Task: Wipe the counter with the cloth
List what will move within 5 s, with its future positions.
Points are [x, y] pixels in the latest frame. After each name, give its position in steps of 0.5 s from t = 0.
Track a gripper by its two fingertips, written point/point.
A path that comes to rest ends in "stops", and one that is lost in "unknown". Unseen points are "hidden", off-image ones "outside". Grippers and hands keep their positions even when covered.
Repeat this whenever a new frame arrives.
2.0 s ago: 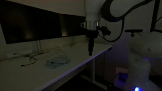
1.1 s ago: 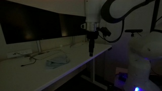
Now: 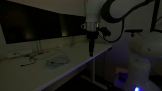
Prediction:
gripper: [92, 50]/[91, 56] [96, 45]/[95, 50] [111, 37]/[113, 41] [118, 28]/[120, 30] [121, 17]/[125, 19] [122, 16]/[127, 18] [122, 16]/[127, 18] [116, 15]/[121, 16] [101, 13]/[105, 15] [89, 9]/[92, 11] [79, 14]/[82, 16]

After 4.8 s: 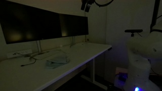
gripper: [82, 10]/[86, 12] [76, 22]/[76, 25] [74, 27]/[69, 28] [73, 27]/[68, 27] [69, 34]/[60, 35] [65, 41]/[53, 42] [61, 42]/[50, 43] [59, 43]/[48, 45] [60, 50]/[50, 53] [60, 56]/[51, 60] [61, 59]/[52, 63]

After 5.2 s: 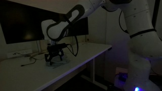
light blue cloth: [57, 62] [58, 62] [58, 63] [50, 70] [39, 76] [32, 75] [39, 70] [50, 65] [59, 63] [64, 59] [70, 56]
gripper: [61, 60]/[52, 65] [59, 64]/[53, 67] [58, 65]/[57, 66] [51, 73]/[49, 74] [38, 79]/[36, 80] [28, 77]/[27, 78] [39, 68]/[38, 68] [50, 66]/[49, 66] [58, 63]/[57, 63] [64, 57]/[63, 57] [71, 54]/[70, 54]

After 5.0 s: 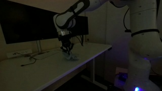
light blue cloth: [70, 56] [77, 51] [85, 50] [91, 50] [94, 50] [96, 50] [96, 49] [95, 49] [91, 50] [91, 50] [95, 48]
gripper: [71, 54]/[70, 54] [78, 49]/[77, 49] [87, 48]/[87, 49] [92, 49]/[91, 49] [95, 49]/[95, 49] [96, 49]/[96, 49] [95, 48]/[95, 48] [93, 49]/[93, 49] [88, 52]/[88, 52] [89, 51]/[88, 51] [90, 49]/[90, 49]

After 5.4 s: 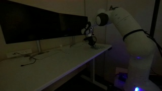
light blue cloth: [97, 47] [103, 46] [104, 46] [101, 46] [97, 46] [93, 47] [89, 48] [86, 50] [83, 51] [82, 53] [81, 55]
gripper: [94, 48]/[94, 48] [99, 46]/[98, 46] [101, 46]/[101, 46] [98, 46]/[98, 46] [93, 47]/[93, 47] [89, 47]/[89, 48] [84, 49]/[83, 49] [81, 50]/[80, 50] [81, 52]/[80, 52] [79, 53]/[78, 54] [78, 56]/[77, 56]

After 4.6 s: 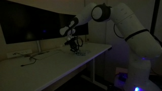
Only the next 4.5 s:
light blue cloth: [82, 53] [81, 55] [80, 56] [74, 58] [67, 61] [57, 65] [48, 70] [42, 72] [41, 73] [33, 72]
gripper: [79, 54]/[78, 54] [77, 56]/[77, 57] [77, 57]/[77, 57] [75, 58]/[74, 58] [64, 63]/[63, 63] [54, 68]/[53, 69] [43, 74]/[42, 75] [39, 77]/[37, 77] [38, 77]/[37, 77] [28, 76]/[27, 77]

